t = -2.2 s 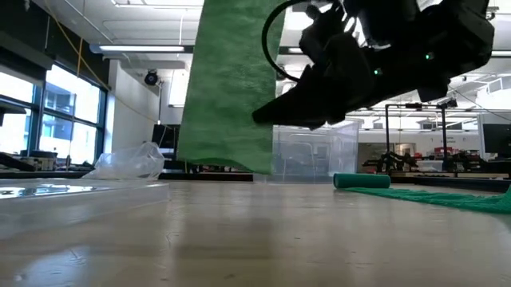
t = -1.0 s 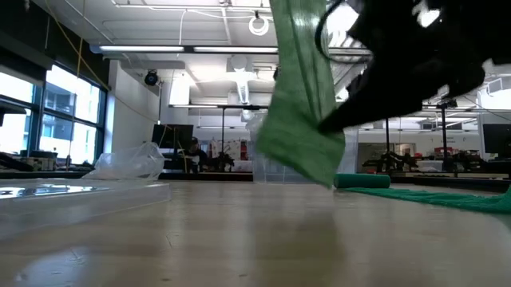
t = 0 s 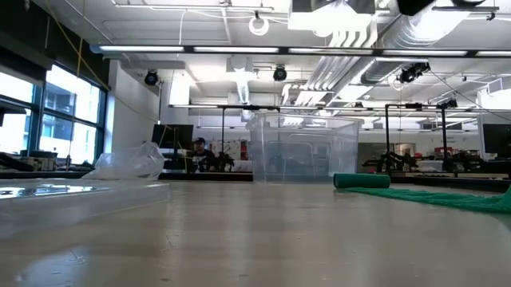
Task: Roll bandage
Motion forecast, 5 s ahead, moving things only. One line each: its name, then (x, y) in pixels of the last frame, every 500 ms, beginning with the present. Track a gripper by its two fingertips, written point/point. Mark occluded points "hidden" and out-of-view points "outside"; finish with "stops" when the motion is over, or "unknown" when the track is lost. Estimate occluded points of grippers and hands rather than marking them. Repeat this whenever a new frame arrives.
light green bandage roll: hidden (327, 92) (285, 88) (289, 100) (289, 100) (285, 100) (281, 100) (281, 100) (281, 100) (278, 100) (276, 100)
robot's right gripper: outside (368, 53)/(361, 60) outside outside outside outside outside outside outside outside outside

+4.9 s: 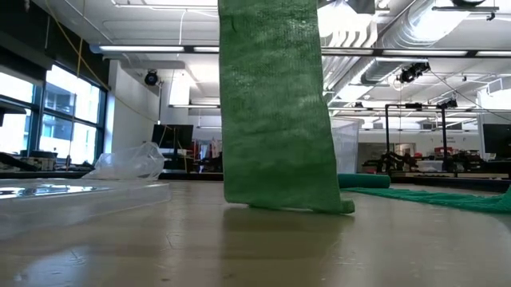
light green bandage roll: (275, 102) (278, 92) (272, 88) (282, 92) (243, 98) (249, 96) (323, 97) (323, 106) stops
robot's left gripper: outside outside outside outside (280, 27)/(280, 27) outside outside outside outside outside outside

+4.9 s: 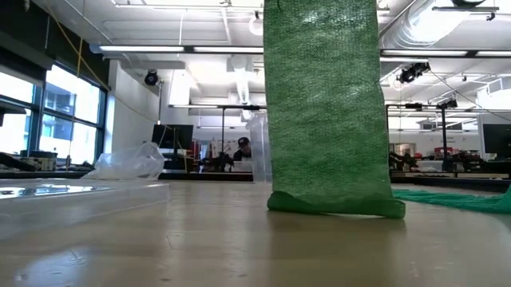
light green bandage roll: (326, 104) (327, 104) (328, 104) (322, 106) (315, 108) (312, 107) (314, 105) (318, 105) (315, 105) (310, 104) (304, 104)

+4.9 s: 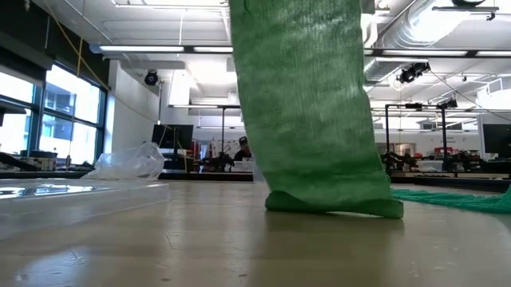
light green bandage roll: (307, 104) (295, 104) (303, 104) (297, 103) (291, 103) (280, 102) (249, 102) (232, 108) (219, 117) (181, 113) (196, 111)

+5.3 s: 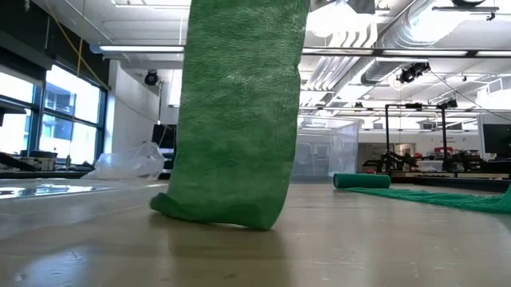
light green bandage roll: (236, 110) (230, 108) (236, 108) (233, 105) (229, 90) (232, 97) (240, 120) (244, 140) (244, 137) (246, 132) (251, 116)
robot's left gripper: outside outside outside outside outside outside (243, 21)/(243, 20) (248, 79)/(248, 78) (247, 71)/(247, 70) (254, 54)/(254, 53) (253, 35)/(253, 32)
robot's right gripper: outside outside outside outside outside outside outside (335, 17)/(329, 24) (292, 69)/(289, 62) (282, 80)/(282, 77) (294, 36)/(294, 36)

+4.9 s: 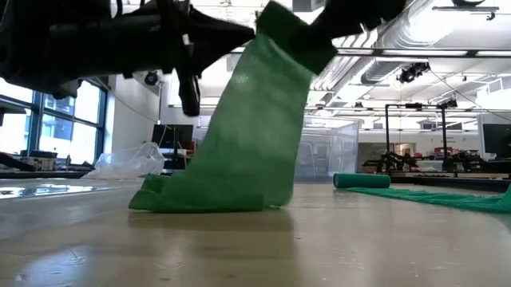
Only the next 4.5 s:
light green bandage roll: (251, 120) (252, 108) hidden hidden (308, 132) (314, 142) (330, 185) (325, 199) (320, 202) (319, 202)
robot's left gripper: (254, 36)/(254, 35) (253, 5)/outside outside outside outside outside (156, 84)/(157, 83) (162, 82)/(164, 81) (152, 82)/(153, 81) (156, 71)/(158, 69)
robot's right gripper: (291, 42)/(291, 42) outside outside outside (281, 63)/(279, 67) (284, 64)/(282, 68) (271, 145)/(269, 146) (242, 178)/(239, 176) (224, 160)/(225, 158) (221, 158)/(219, 156)

